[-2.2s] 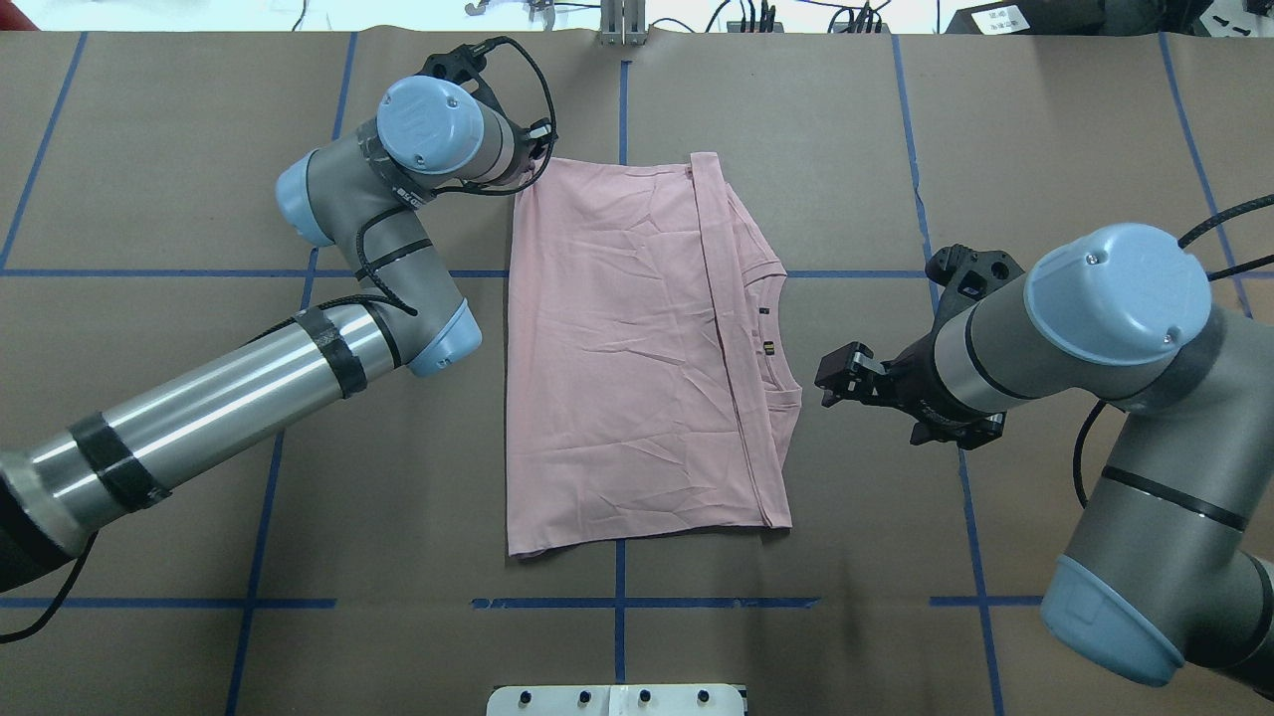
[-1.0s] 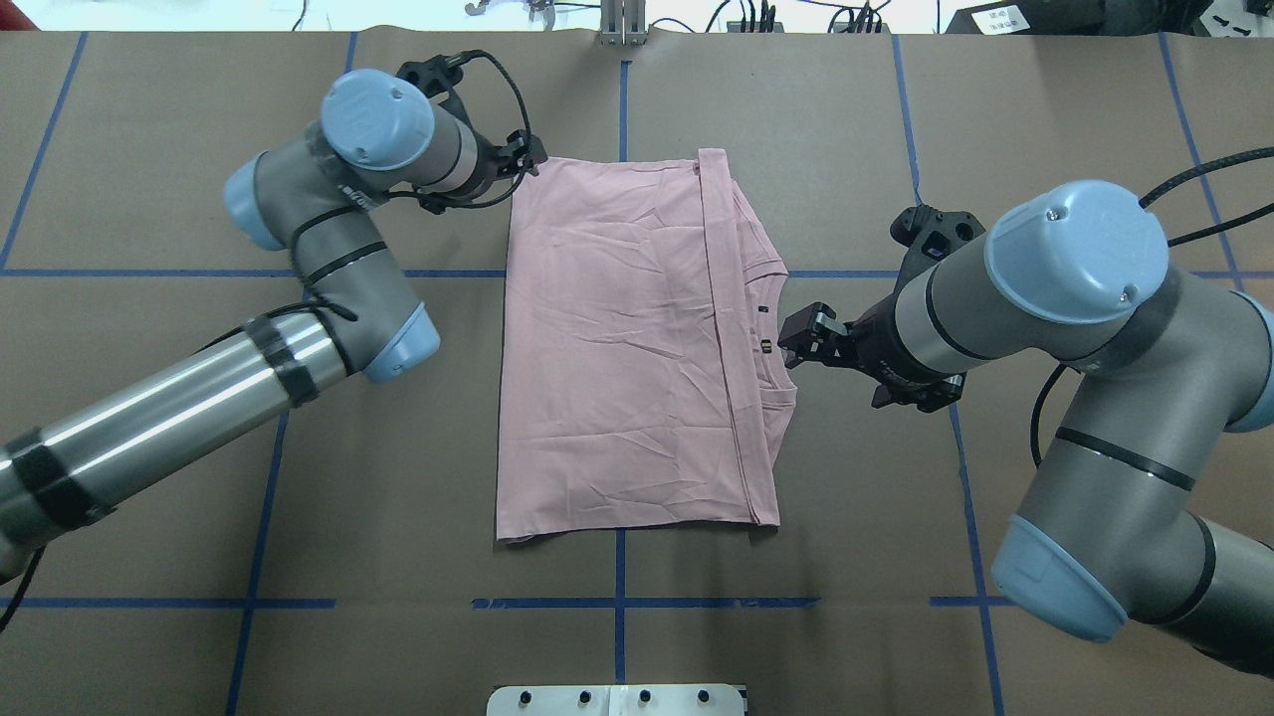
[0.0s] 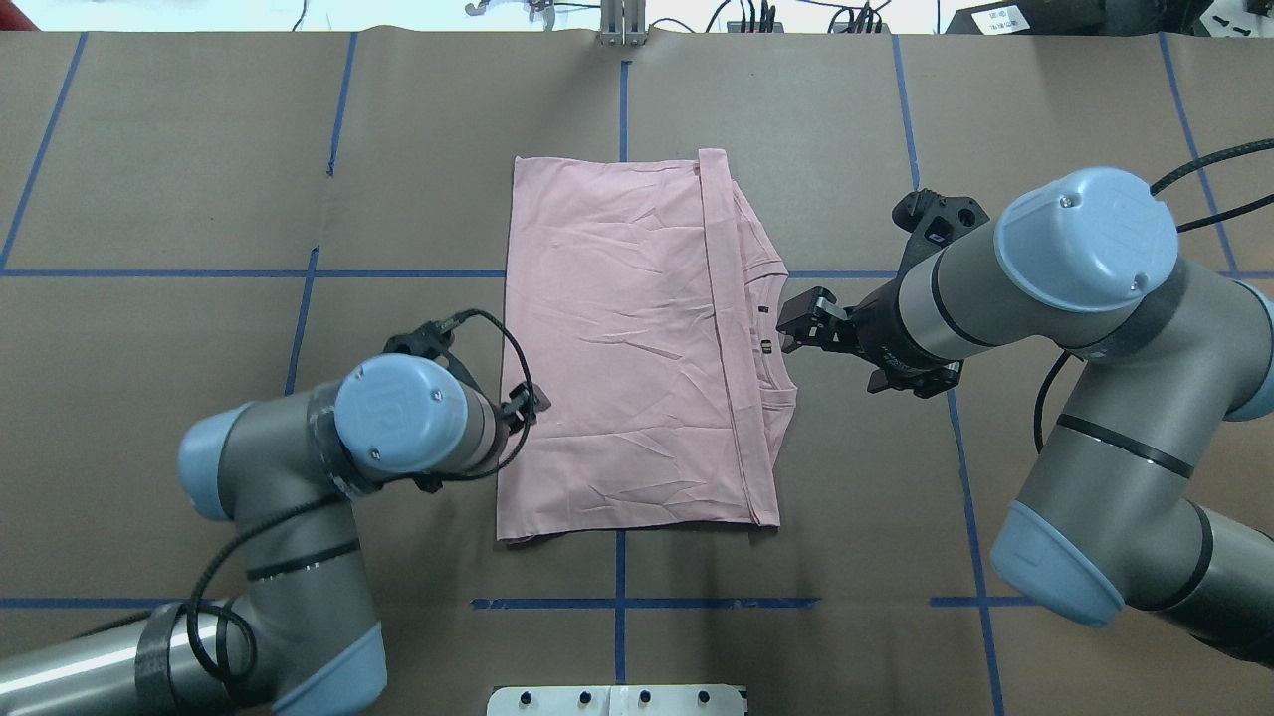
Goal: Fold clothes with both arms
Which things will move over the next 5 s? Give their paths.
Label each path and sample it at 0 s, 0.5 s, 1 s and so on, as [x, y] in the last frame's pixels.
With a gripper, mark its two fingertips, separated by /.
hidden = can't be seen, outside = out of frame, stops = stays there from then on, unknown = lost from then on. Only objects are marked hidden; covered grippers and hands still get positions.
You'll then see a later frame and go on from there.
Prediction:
robot's left gripper: [467, 463]/[529, 418] [476, 515]/[537, 466] [479, 547]/[539, 499] [479, 556]/[539, 508] [482, 563]/[540, 516] [480, 554]/[537, 509] [484, 543]/[535, 502] [493, 538]/[530, 509] [517, 524]/[518, 523] [520, 514]/[522, 513] [521, 510]/[522, 509]
robot's right gripper: [789, 347]/[866, 382] [789, 346]/[867, 382] [791, 344]/[869, 380] [792, 341]/[870, 378] [794, 341]/[871, 378] [794, 341]/[872, 377] [794, 341]/[872, 377] [795, 341]/[873, 377] [795, 340]/[873, 377] [783, 366]/[858, 405] [733, 422]/[801, 465]

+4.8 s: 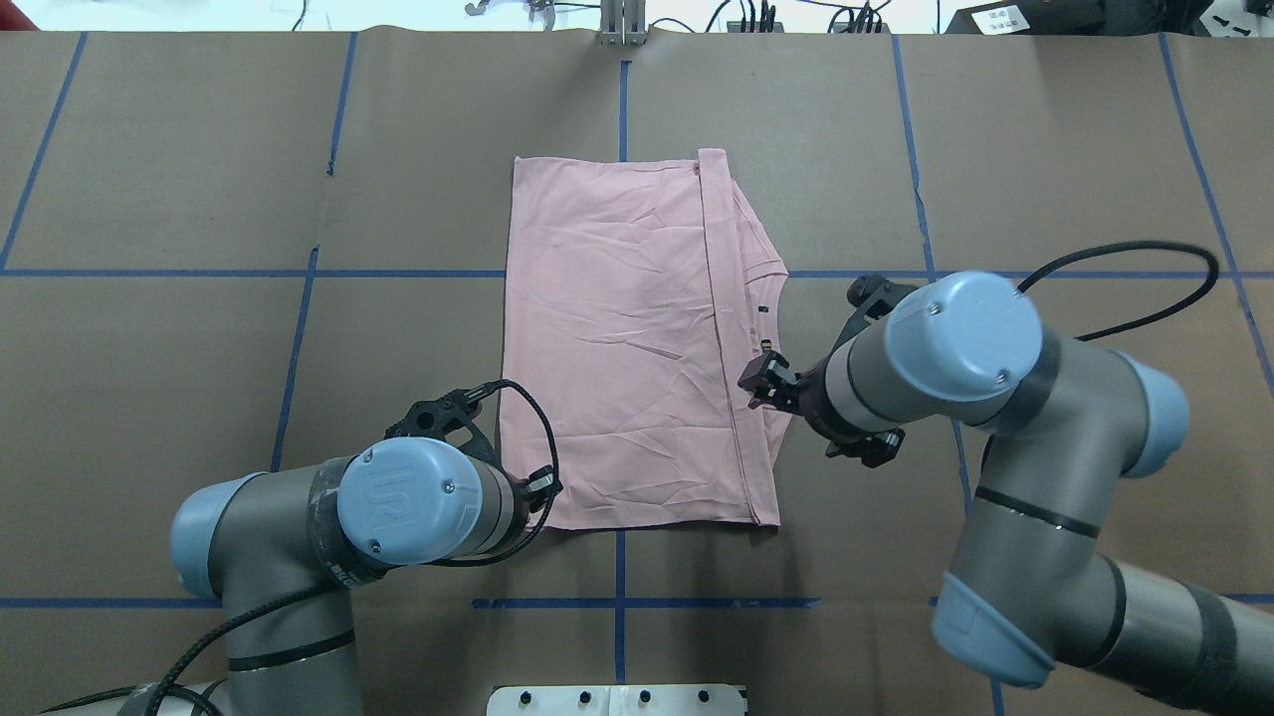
pink shirt: [637, 344] [637, 344] [637, 344] [637, 344] [637, 344] [637, 344] [639, 348] [641, 350] [641, 350] [628, 382] [624, 427]
robot's left gripper: [521, 511]/[522, 510] [520, 507]/[522, 507] [522, 506]/[523, 506] [522, 506]/[523, 505] [522, 506]/[524, 505] [523, 507]/[524, 507] [523, 507]/[524, 506] [523, 507]/[524, 506] [515, 513]/[517, 512] [495, 569]/[496, 568] [489, 619]/[491, 618]
robot's right gripper: [755, 404]/[825, 447] [718, 436]/[783, 480] [717, 456]/[779, 500] [712, 470]/[775, 513] [710, 480]/[773, 523] [715, 485]/[771, 522] [724, 493]/[756, 514] [732, 497]/[736, 499] [720, 490]/[724, 492] [710, 536]/[714, 539] [701, 568]/[706, 570]

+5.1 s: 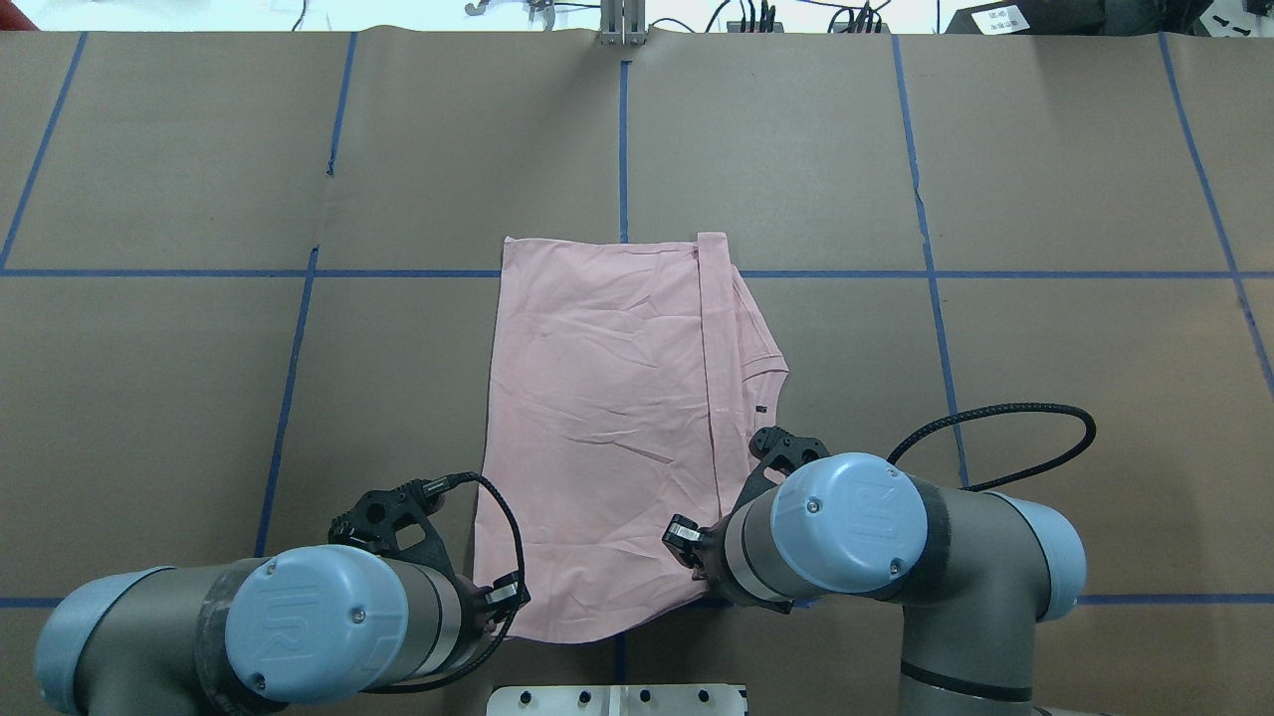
pink shirt: [623, 434] [630, 397] [640, 368] [642, 341] [642, 328] stops
robot's left gripper: [491, 612]/[492, 611] [504, 475]/[505, 474] [523, 409]/[524, 408] [534, 294]/[535, 293] [477, 207]/[505, 185] [443, 201]/[504, 159] [295, 165]/[369, 141] [16, 135]/[103, 145] outside outside outside
robot's right gripper: [703, 556]/[708, 559] [717, 432]/[721, 435] [714, 376]/[718, 379] [703, 293]/[706, 295] [688, 190]/[718, 217] [717, 127]/[773, 167] [895, 75]/[967, 94] [1220, 114]/outside outside outside outside

